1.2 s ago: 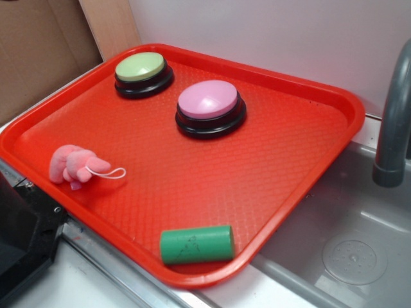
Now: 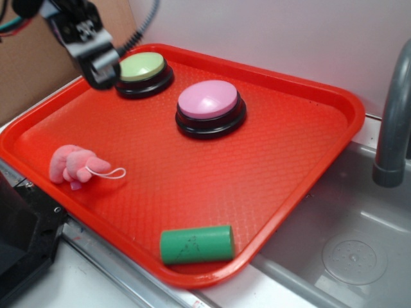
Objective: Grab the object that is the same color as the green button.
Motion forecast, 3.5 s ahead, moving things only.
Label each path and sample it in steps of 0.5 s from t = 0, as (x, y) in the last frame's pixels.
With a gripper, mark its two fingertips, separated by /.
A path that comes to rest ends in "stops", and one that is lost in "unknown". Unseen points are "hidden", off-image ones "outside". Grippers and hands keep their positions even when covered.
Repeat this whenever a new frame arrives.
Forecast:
green cylinder: (196, 244) (196, 244) (196, 244) (195, 236) (193, 223) (191, 210) (181, 173) (169, 131)
robot's right gripper: (78, 55)/(103, 84) (163, 125)/(172, 170) (200, 197)/(201, 250) (206, 233)/(205, 290) (199, 221)/(202, 274) (191, 204)/(198, 251) (192, 206)/(198, 242) (174, 159)/(185, 191)

